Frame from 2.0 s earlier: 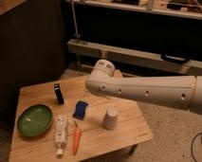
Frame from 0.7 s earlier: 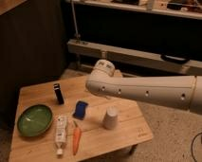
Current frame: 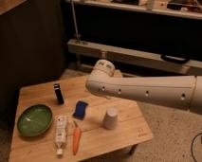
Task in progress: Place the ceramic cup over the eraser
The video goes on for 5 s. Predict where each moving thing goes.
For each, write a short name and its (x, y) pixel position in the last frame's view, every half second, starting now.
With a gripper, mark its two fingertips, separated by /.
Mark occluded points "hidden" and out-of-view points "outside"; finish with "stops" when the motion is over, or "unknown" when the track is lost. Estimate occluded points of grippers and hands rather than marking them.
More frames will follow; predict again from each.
robot's right gripper: (107, 97)/(85, 90) (113, 98)/(92, 90) (113, 98)/(91, 90) (115, 101)/(93, 93) (123, 109)/(100, 100) (121, 112)/(98, 103) (119, 116)/(98, 107) (119, 119)/(99, 109) (115, 117)/(100, 110) (108, 114)/(104, 112) (108, 114)/(103, 112)

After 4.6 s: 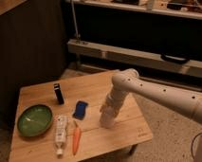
white ceramic cup: (108, 118) (108, 118) (107, 118) (106, 117) (106, 107) (105, 86) (89, 67) (66, 62) (61, 69) (55, 76) (54, 81)
robot's right gripper: (108, 114)/(104, 113) (107, 114)/(103, 113) (107, 115)/(103, 113) (107, 114)/(102, 112) (107, 100)/(103, 99) (104, 76)/(99, 75) (83, 60)/(78, 60) (63, 60)/(57, 59) (56, 65)/(50, 66) (53, 73)/(47, 74) (53, 78)/(48, 78)

